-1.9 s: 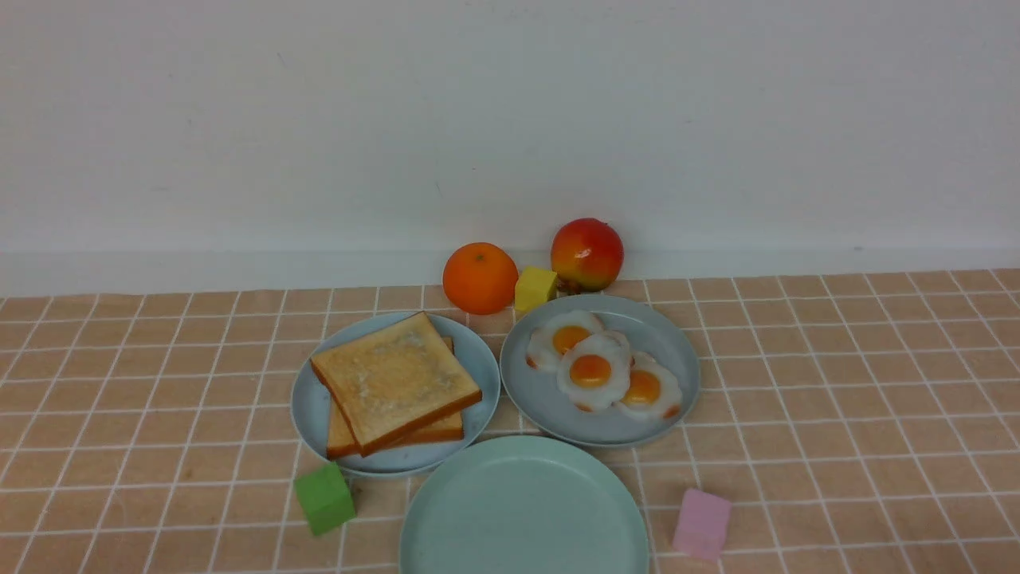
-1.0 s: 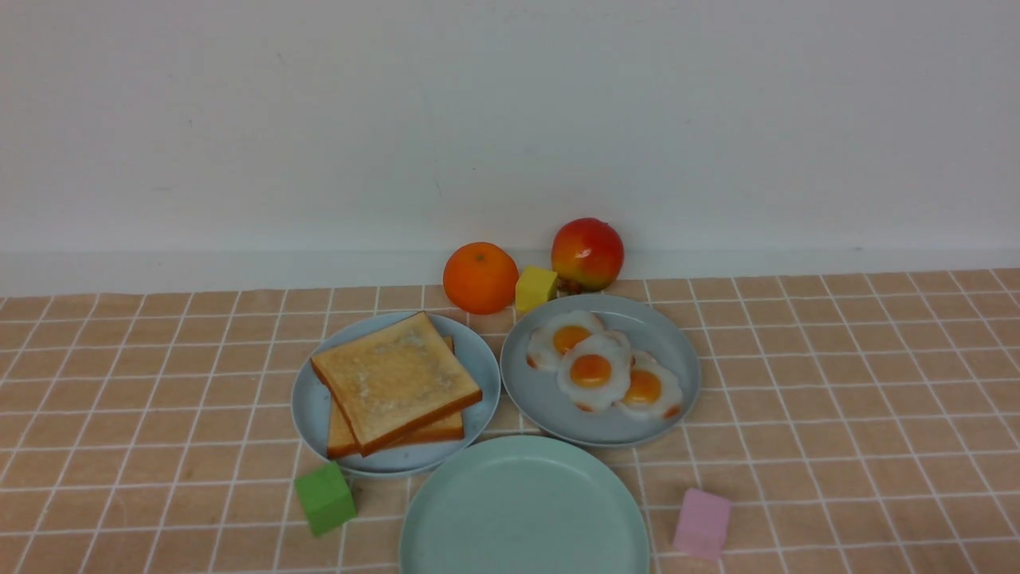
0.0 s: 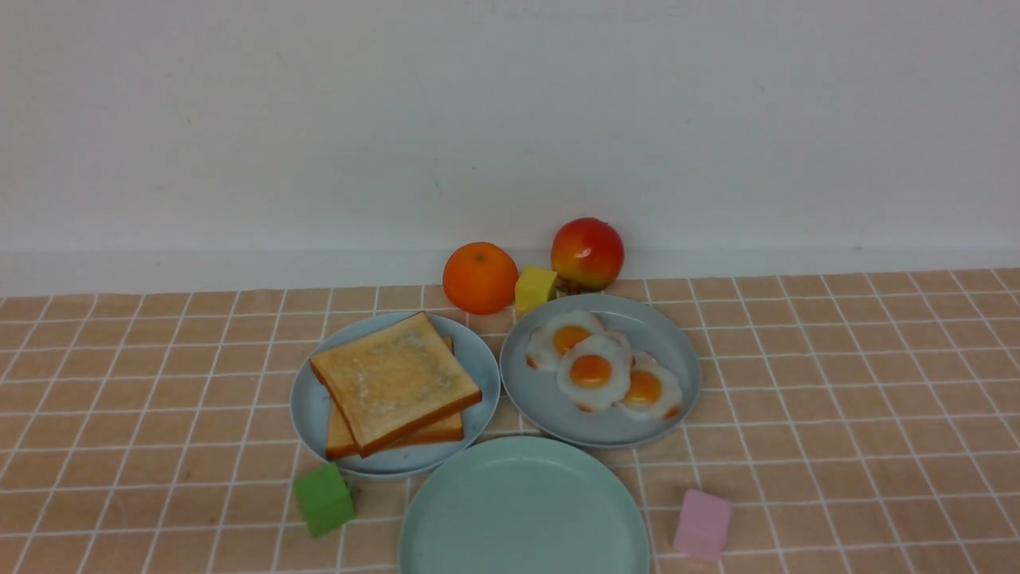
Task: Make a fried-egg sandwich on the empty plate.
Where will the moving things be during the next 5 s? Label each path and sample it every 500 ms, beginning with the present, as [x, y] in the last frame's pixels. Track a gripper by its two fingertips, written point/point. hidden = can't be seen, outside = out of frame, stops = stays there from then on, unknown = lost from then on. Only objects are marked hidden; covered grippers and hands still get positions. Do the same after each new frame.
toast slice with pale mottled centre: [395, 381] [395, 381] [395, 381] [400, 381] [405, 381] [492, 381] [531, 499] [518, 513] stops
robot's left gripper: outside outside [181, 287]/[211, 265] [307, 383]/[336, 364] [346, 400]/[364, 388] [421, 372]/[427, 369] [466, 484]/[477, 482] [396, 502]/[464, 495] [331, 361]/[367, 364] [349, 430]/[349, 430] [358, 412]/[358, 412]
robot's right gripper: outside outside outside [834, 385]/[870, 389] [835, 405]/[871, 409] [831, 392]/[867, 396] [839, 418]/[875, 418] [705, 316]/[755, 312] [612, 313]/[662, 318] [597, 357]/[635, 369] [630, 343]/[630, 344]

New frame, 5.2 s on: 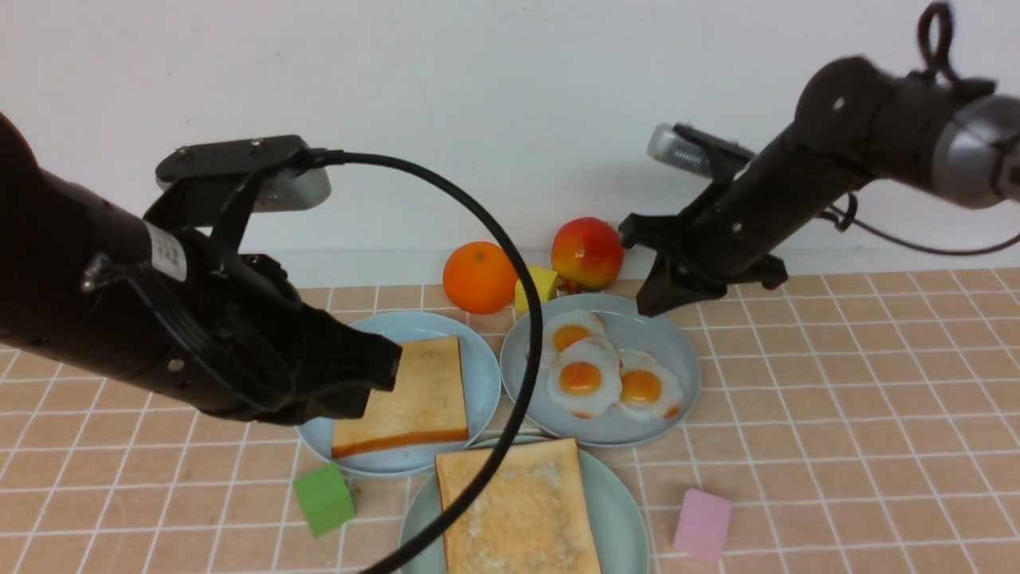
golden toast slice: [400, 395] [400, 395] [400, 395] [400, 395] [400, 395] [400, 395] [400, 395] [402, 385] [406, 369] [442, 405] [498, 478]
fried egg: [585, 376] [584, 377] [579, 381] [579, 376] [579, 370] [551, 402] [518, 471] [509, 505] [510, 509] hidden hidden
robot's left gripper: [356, 398]/[356, 398] [356, 402]/[356, 402] [351, 417]/[351, 417] [350, 417]/[352, 417] [349, 417]/[353, 418] [359, 367]/[367, 368] [306, 361]/[327, 355] [333, 408]/[378, 396] [350, 406]/[353, 405] [432, 428]/[434, 427] [445, 527]/[465, 521]
robot's right gripper: [643, 306]/[644, 306] [604, 343]/[633, 349] [597, 358]/[612, 362] [600, 369]/[612, 372] [602, 374]/[610, 376] [606, 309]/[615, 311] [531, 469]/[540, 468] [517, 455]/[558, 448] [546, 385]/[582, 375] [619, 382]/[641, 371] [656, 387]/[682, 375]

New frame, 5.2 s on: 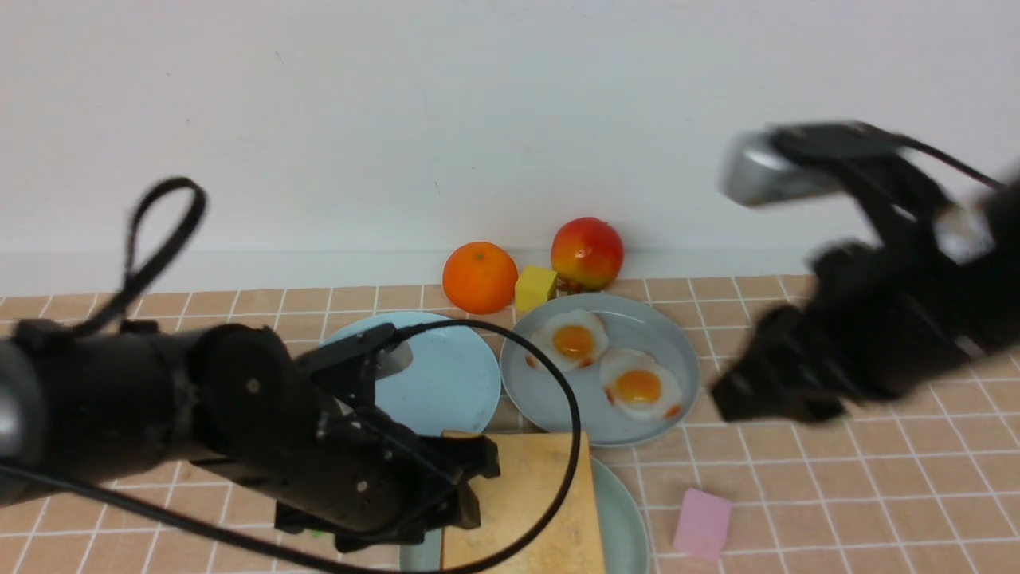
robot's left gripper: [428, 528]/[475, 516] [350, 534]/[400, 532] outside outside outside outside outside stops
robot's right gripper: [715, 400]/[745, 389] [1001, 567]/outside outside outside outside outside outside outside outside stops

